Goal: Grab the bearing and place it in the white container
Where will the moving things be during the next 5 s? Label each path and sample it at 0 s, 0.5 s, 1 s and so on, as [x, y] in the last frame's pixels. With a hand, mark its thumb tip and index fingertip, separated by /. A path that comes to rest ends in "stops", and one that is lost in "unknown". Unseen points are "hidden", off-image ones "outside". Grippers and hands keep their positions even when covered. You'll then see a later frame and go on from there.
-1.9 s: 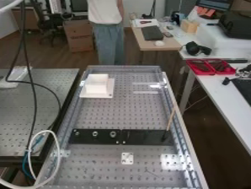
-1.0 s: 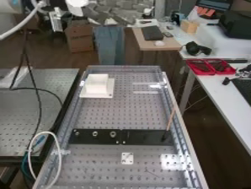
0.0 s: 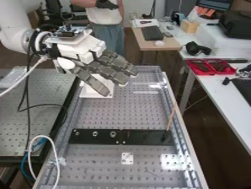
white and grey robot hand: [117, 70]/[138, 74] [116, 90]/[133, 99] [115, 110]/[128, 123] [114, 130]/[123, 147] [115, 128]/[127, 144] [117, 127]/[130, 145] [117, 129]/[129, 147] [117, 131]/[129, 149] [117, 132]/[129, 152] stops
human hand in black glove on the left: [115, 5]/[118, 7] [115, 12]/[118, 15] [115, 19]/[118, 22] [115, 26]/[118, 29] [115, 27]/[119, 29] [116, 28]/[120, 31] [116, 28]/[120, 31] stops

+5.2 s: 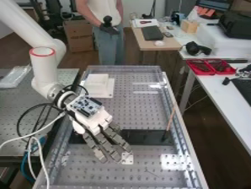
white and grey robot hand: [117, 133]/[131, 152] [117, 133]/[131, 150] [118, 133]/[131, 151] [117, 133]/[132, 151] [117, 134]/[132, 151] [117, 134]/[132, 151] [117, 134]/[132, 151] [118, 133]/[133, 150] [120, 127]/[135, 145] [122, 112]/[138, 126] [118, 95]/[134, 99]
human hand in black glove on the left: [115, 30]/[119, 33] [115, 30]/[119, 33] [115, 30]/[119, 33] [115, 30]/[119, 33] [115, 30]/[119, 34] [115, 30]/[120, 34] [115, 30]/[120, 34] [116, 30]/[120, 34] [117, 28]/[120, 30] [116, 23]/[120, 25] [112, 20]/[117, 22]
bare human hand on the right: outside outside outside outside outside outside outside outside outside [121, 37]/[123, 41] [115, 37]/[116, 41]

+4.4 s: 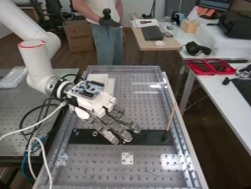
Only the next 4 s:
white and grey robot hand: [123, 116]/[139, 131] [119, 99]/[135, 104] [115, 82]/[130, 78] [110, 76]/[123, 69] [108, 75]/[119, 67] [109, 79]/[121, 72] [111, 68]/[123, 65] [118, 26]/[134, 32] [126, 8]/[149, 9]
human hand in black glove on the left: [117, 23]/[121, 25] [113, 21]/[117, 22] [109, 18]/[114, 19] [108, 18]/[112, 19] [107, 19]/[112, 20] [107, 20]/[112, 21] [108, 16]/[113, 18] outside outside
bare human hand on the right: [123, 37]/[124, 41] [116, 37]/[118, 41] [110, 36]/[111, 40] [107, 36]/[109, 40] [107, 37]/[109, 41] [107, 36]/[109, 40] [115, 34]/[118, 37] [141, 32]/[149, 31] [144, 35]/[153, 33]

